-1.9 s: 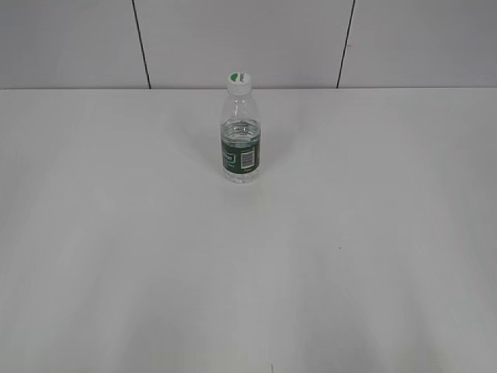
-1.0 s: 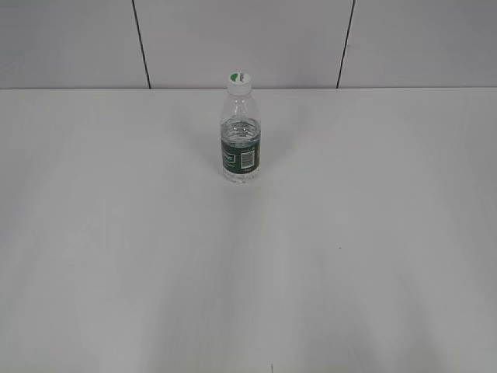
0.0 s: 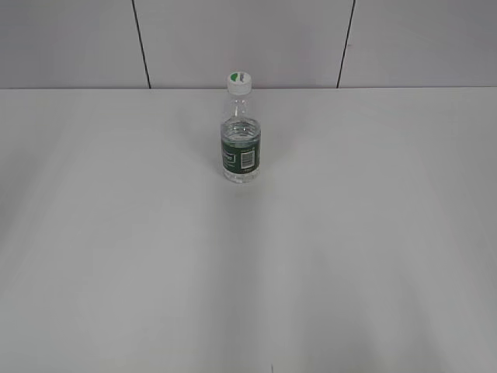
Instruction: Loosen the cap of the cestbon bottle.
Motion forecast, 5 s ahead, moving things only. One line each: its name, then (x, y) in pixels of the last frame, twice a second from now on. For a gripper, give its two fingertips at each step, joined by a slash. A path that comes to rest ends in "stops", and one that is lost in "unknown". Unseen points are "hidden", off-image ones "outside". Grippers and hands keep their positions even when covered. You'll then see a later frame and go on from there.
robot's left gripper: outside outside outside (50, 56)/(86, 61) (65, 97)/(99, 102) (118, 113)/(142, 129) (143, 132)/(163, 150) (172, 134)/(192, 152) (180, 129)/(203, 145) (208, 137)/(228, 153) (227, 138)/(246, 154)

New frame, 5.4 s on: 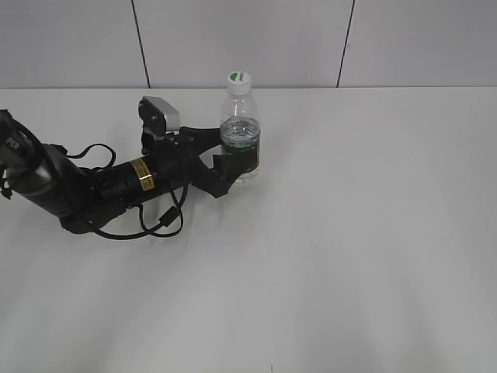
clear water bottle with green label and white cap: (240, 132) (243, 132) (245, 132) (245, 132) (246, 132) (248, 134) (244, 142) (241, 154) (260, 164) (278, 175) (294, 184)
robot's left gripper: (234, 138)/(254, 153) (247, 127)/(266, 143) (254, 134)/(273, 149) (255, 133)/(273, 147) (258, 135)/(273, 146) (259, 135)/(272, 146) (255, 144)/(267, 158) (253, 161)/(264, 178) (290, 185)/(301, 205) (308, 193)/(318, 216) (305, 185)/(316, 206)

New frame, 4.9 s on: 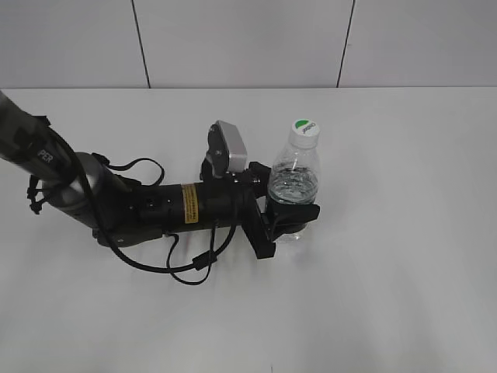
robot's right gripper: outside outside outside outside outside outside outside outside outside (441, 83)/(488, 86) (404, 103)/(447, 103)

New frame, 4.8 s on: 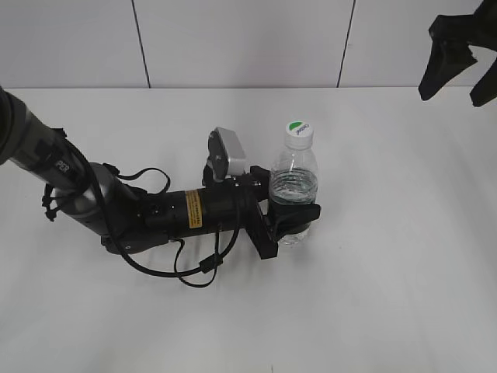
robot's right gripper: (425, 96)/(469, 100) (344, 119)/(385, 111) (300, 119)/(341, 111) (289, 123)/(329, 115) (282, 128)/(321, 122) (276, 136)/(315, 128) (276, 141)/(315, 132) (283, 139)/(308, 134) (285, 139)/(307, 134) (289, 141)/(306, 131) (284, 142)/(296, 131)

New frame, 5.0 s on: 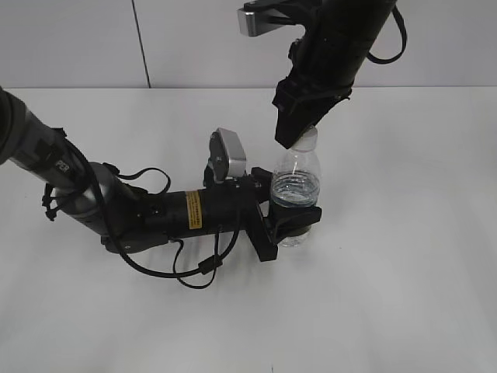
robot's right gripper: (284, 142)/(296, 131) (285, 142)/(301, 131) (280, 142)/(314, 130) (282, 117)/(322, 108) (285, 129)/(324, 120) (285, 129)/(324, 120) (283, 144)/(321, 135) (291, 143)/(311, 138) (292, 145)/(308, 136) (296, 148)/(299, 133) (300, 149)/(296, 132)

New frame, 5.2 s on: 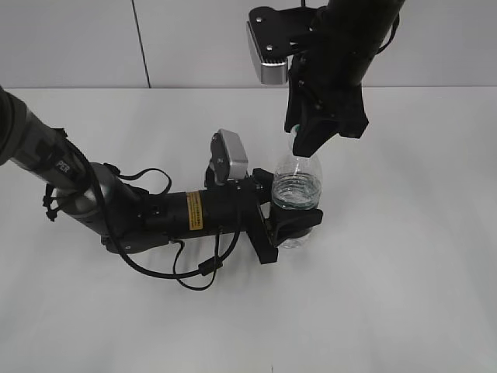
robot's right gripper: (304, 150)/(295, 132) (311, 152)/(295, 134) (309, 155)/(298, 128) (294, 140)/(299, 106) (300, 116)/(331, 94) (291, 108)/(337, 102) (280, 129)/(324, 124) (279, 137)/(321, 130) (285, 139)/(315, 134) (289, 139)/(311, 134) (291, 143)/(303, 131)

